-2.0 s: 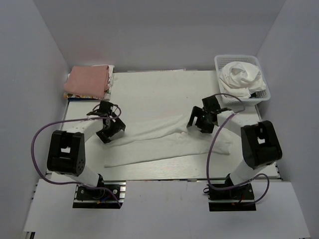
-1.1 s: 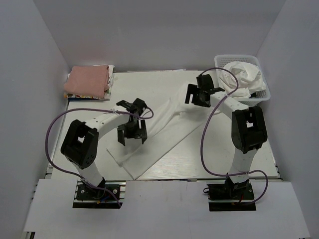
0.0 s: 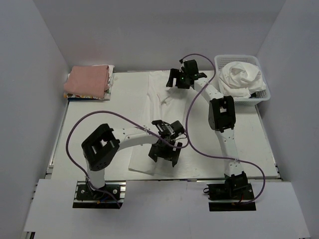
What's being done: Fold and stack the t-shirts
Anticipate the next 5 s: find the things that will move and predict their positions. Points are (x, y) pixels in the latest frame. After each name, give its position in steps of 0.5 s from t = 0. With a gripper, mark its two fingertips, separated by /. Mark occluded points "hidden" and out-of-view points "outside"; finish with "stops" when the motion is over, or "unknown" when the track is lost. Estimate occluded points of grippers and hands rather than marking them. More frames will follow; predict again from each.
white t-shirt with black print: (162, 122) (162, 122) (162, 122) (162, 122) (162, 122) (164, 116) (165, 106) (165, 102) (165, 102) (165, 102) (169, 98)
robot's left gripper: (158, 161)/(174, 166) (127, 155)/(144, 153) (123, 166)/(139, 163) (133, 167)/(137, 166) (136, 171)/(136, 171) (141, 152)/(141, 152) (150, 109)/(150, 109) (153, 98)/(153, 98) (144, 93)/(158, 90) (130, 122)/(145, 117) (132, 126)/(145, 121)
robot's right gripper: (167, 86)/(178, 87) (176, 89)/(190, 89) (169, 153)/(181, 144) (165, 176)/(174, 163) (171, 172)/(172, 170) (171, 159)/(171, 159) (175, 122)/(175, 122) (177, 108)/(177, 108) (171, 103)/(185, 102) (157, 108)/(169, 105) (164, 96)/(176, 95)

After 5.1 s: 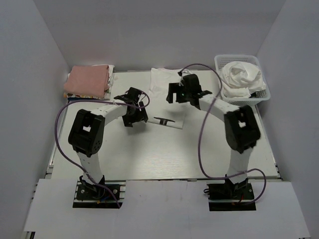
white t-shirt with black print: (169, 98) (169, 98) (169, 98) (167, 102) (166, 110) (166, 107) (166, 102) (166, 103) (165, 104) (165, 104) (167, 106)
robot's left gripper: (132, 126)/(145, 122) (135, 120)/(146, 116) (145, 118)/(145, 118) (144, 126)/(144, 126) (144, 125)/(144, 125) (144, 100)/(144, 100) (148, 82)/(148, 82) (143, 87)/(155, 82) (144, 92)/(157, 91) (149, 96)/(156, 96) (159, 100)/(159, 100)
robot's right gripper: (167, 99)/(179, 98) (176, 124)/(189, 123) (174, 128)/(186, 127) (181, 130)/(181, 130) (183, 131)/(183, 131) (190, 109)/(190, 109) (191, 93)/(191, 93) (181, 88)/(193, 91) (181, 98)/(193, 101) (184, 106)/(197, 109) (191, 107)/(204, 110)

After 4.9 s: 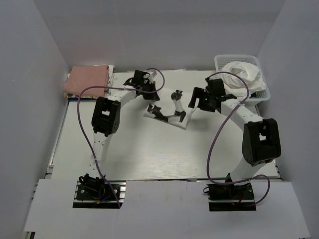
white t-shirt with black print: (169, 108) (160, 100) (125, 88) (105, 78) (97, 72) (90, 74) (87, 78) stops
robot's left gripper: (159, 99)/(159, 99) (152, 86)/(152, 86) (116, 72)/(116, 72) (96, 61)/(96, 61) (86, 54)/(86, 54) (64, 65)/(79, 66) (75, 63)/(90, 64) (96, 66)/(110, 67) (95, 68)/(106, 69) (98, 71)/(106, 72) (102, 71)/(102, 71)

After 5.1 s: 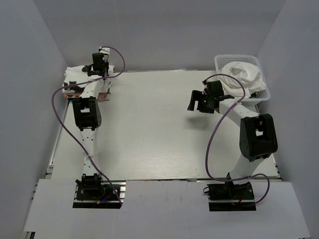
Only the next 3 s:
robot's left gripper: (102, 70)/(102, 70) (106, 70)/(106, 70) (102, 74)/(115, 77) (77, 65)/(92, 65) (74, 86)/(88, 84) (73, 81)/(87, 78) (109, 100)/(120, 95)

